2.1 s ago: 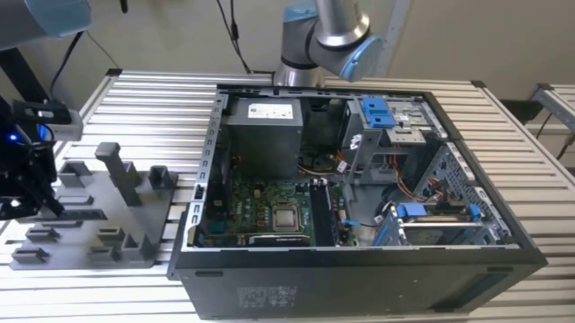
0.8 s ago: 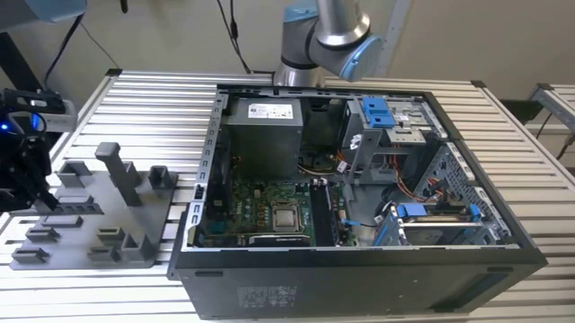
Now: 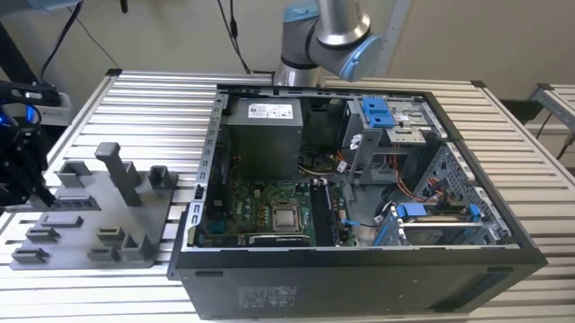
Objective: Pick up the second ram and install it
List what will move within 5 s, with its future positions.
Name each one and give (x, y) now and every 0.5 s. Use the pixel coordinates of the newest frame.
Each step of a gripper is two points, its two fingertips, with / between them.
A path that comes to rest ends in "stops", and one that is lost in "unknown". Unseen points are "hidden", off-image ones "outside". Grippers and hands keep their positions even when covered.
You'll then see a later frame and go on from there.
RAM stick: (50, 205) (48, 202) (46, 199) (44, 197) (41, 194) (38, 190) (34, 185) (30, 180) (25, 176) (21, 171) (15, 166)
gripper: (46, 205)/(45, 207) (43, 202)/(42, 204) (41, 200)/(40, 202) (40, 198)/(38, 200) (37, 195)/(35, 197) (31, 188)/(30, 191) (25, 182)/(24, 184) (22, 178)/(20, 181) (18, 174)/(17, 177) (14, 170)/(12, 172) (9, 164)/(7, 167)

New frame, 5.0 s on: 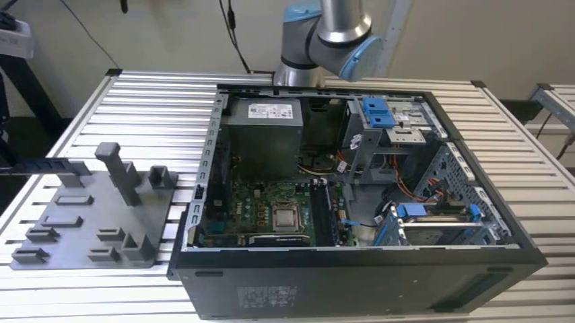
RAM stick: (15, 166) (9, 158) (4, 151) (3, 145) (1, 139) (0, 135) stops
gripper: (9, 164)/(7, 167) (2, 156)/outside outside outside outside outside outside outside outside outside outside

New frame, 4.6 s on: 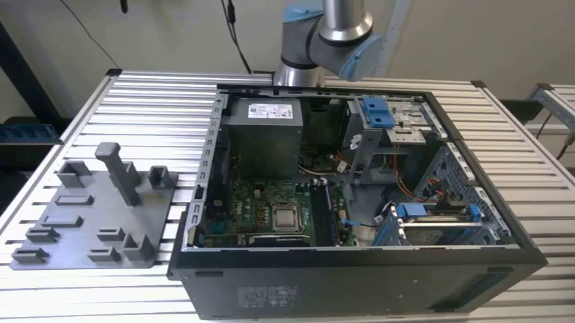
RAM stick: (0, 134) (4, 134) (11, 134) (20, 135) (29, 135) (39, 135) (49, 135) (60, 135) (70, 135) (80, 135) (91, 135)
gripper: outside outside (5, 132)/(3, 135) (15, 132)/(13, 135) (25, 132)/(23, 135) (36, 132)/(34, 134) (47, 132)/(45, 134) (57, 132)/(56, 134) (69, 132)/(67, 134) (79, 132)/(78, 134) (90, 132)/(89, 134)

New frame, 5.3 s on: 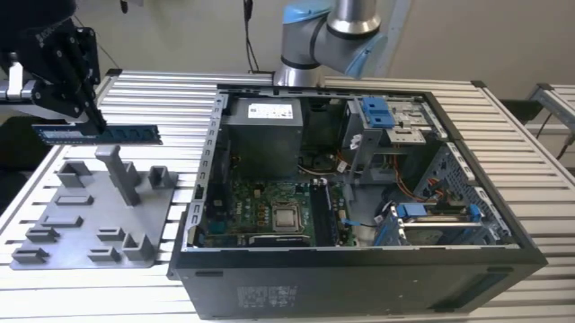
RAM stick: (97, 135) (109, 135) (120, 135) (131, 135) (141, 135) (151, 135) (161, 135) (172, 135) (182, 135) (193, 135) (203, 135)
gripper: (96, 132)/(95, 134) (108, 132)/(106, 134) (119, 132)/(118, 134) (130, 132)/(129, 134) (140, 132)/(139, 134) (150, 132)/(149, 134) (161, 132)/(161, 134) (172, 132)/(171, 134) (182, 132)/(181, 134) (192, 132)/(191, 134) (202, 131)/(201, 134)

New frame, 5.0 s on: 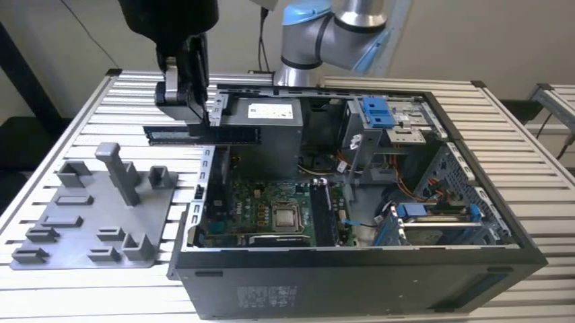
RAM stick: (203, 135) (212, 135) (222, 135) (232, 135) (242, 135) (251, 135) (260, 135) (269, 135) (278, 135) (287, 136) (297, 136)
gripper: (202, 131)/(201, 134) (211, 131)/(211, 134) (221, 131)/(221, 134) (231, 131)/(231, 134) (241, 131)/(241, 134) (250, 131)/(250, 133) (259, 131)/(259, 133) (268, 131)/(268, 133) (277, 131)/(277, 133) (286, 131)/(287, 133) (296, 131)/(296, 133)

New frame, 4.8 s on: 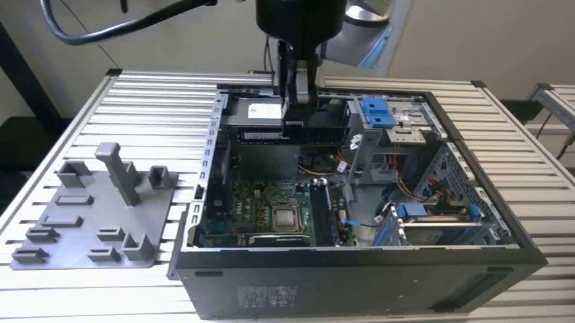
RAM stick: (293, 136) (303, 136) (313, 136) (323, 136) (333, 136) (342, 137) (351, 137) (360, 137) (369, 137) (377, 137) (384, 137)
gripper: (292, 131)/(293, 133) (302, 131)/(302, 133) (312, 131)/(312, 133) (322, 131)/(322, 133) (332, 131)/(332, 133) (341, 131)/(342, 133) (350, 131)/(351, 133) (359, 131)/(360, 133) (368, 131)/(369, 133) (376, 131)/(377, 133) (383, 131)/(384, 133)

